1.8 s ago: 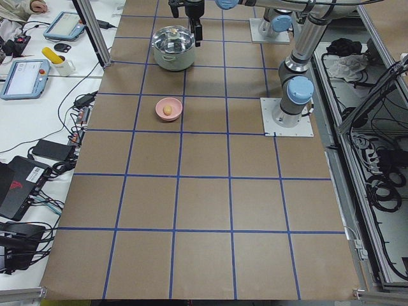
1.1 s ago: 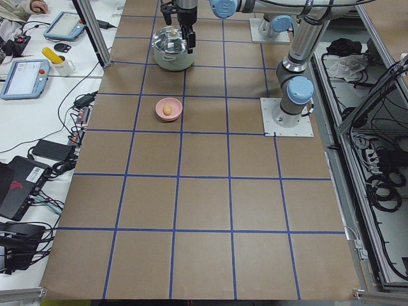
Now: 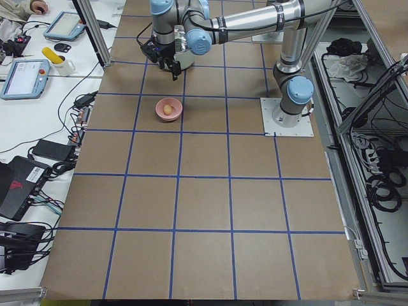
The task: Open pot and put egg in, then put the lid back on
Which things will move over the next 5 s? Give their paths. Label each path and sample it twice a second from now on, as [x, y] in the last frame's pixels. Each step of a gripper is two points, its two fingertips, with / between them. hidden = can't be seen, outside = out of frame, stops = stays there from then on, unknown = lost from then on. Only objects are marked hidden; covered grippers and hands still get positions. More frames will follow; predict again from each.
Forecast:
glass pot lid: [173, 39] [173, 39] [173, 39] [173, 39] [173, 39] [176, 28] [178, 16] [179, 10] hidden hidden hidden
robot's left gripper: [174, 80]/[163, 70] [170, 89]/[155, 81] [173, 98]/[158, 92] [173, 105]/[158, 100] [174, 110]/[158, 106] [178, 112]/[163, 109] stops
robot's right gripper: outside [173, 22]/[176, 14] [169, 30]/[173, 22] [168, 36]/[172, 28] [171, 36]/[174, 30] [173, 35]/[175, 30] [174, 19]/[176, 14] outside outside stops

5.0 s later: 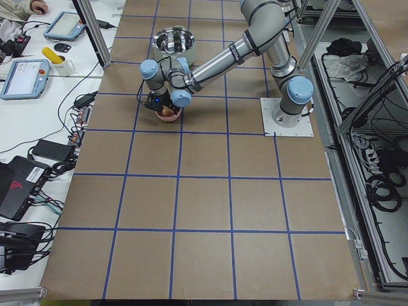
brown egg: [168, 112] [168, 112] [169, 112] [170, 112] [170, 113] [170, 113] [169, 103] [169, 92] [169, 76] [174, 39] [172, 37]
robot's left gripper: [177, 114]/[163, 110] [177, 113]/[163, 109] [178, 113]/[165, 109] [179, 113]/[166, 110] [178, 114]/[166, 111] [176, 114]/[168, 112] [175, 113]/[168, 111] [175, 106]/[167, 104] [175, 79]/[167, 76] [179, 44]/[173, 39] [178, 39]/[173, 33]

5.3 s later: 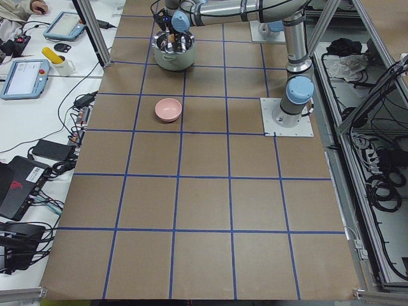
brown egg: [171, 38] [171, 41] [173, 51] [175, 51] [177, 52] [179, 52] hidden hidden hidden hidden hidden
robot's left gripper: [176, 44]/[172, 38] [178, 48]/[172, 41] [180, 43]/[171, 32] [174, 43]/[164, 32] [176, 53]/[166, 41] [190, 45]/[183, 32] [193, 42]/[188, 28] [191, 40]/[188, 27] [188, 41]/[186, 28] stops
robot's right gripper: outside outside outside outside [175, 14]/[177, 9] [170, 29]/[172, 24] [172, 34]/[174, 29] [172, 35]/[174, 31] [172, 36]/[174, 32] [172, 37]/[174, 32] [172, 35]/[175, 27]

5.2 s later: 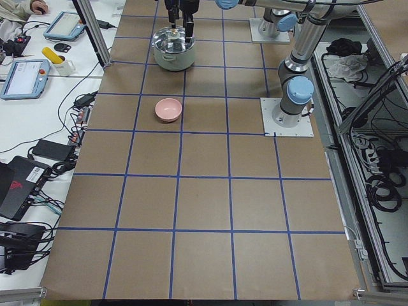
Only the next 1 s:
robot's right gripper: [174, 30]/[177, 22] [191, 5]/outside outside

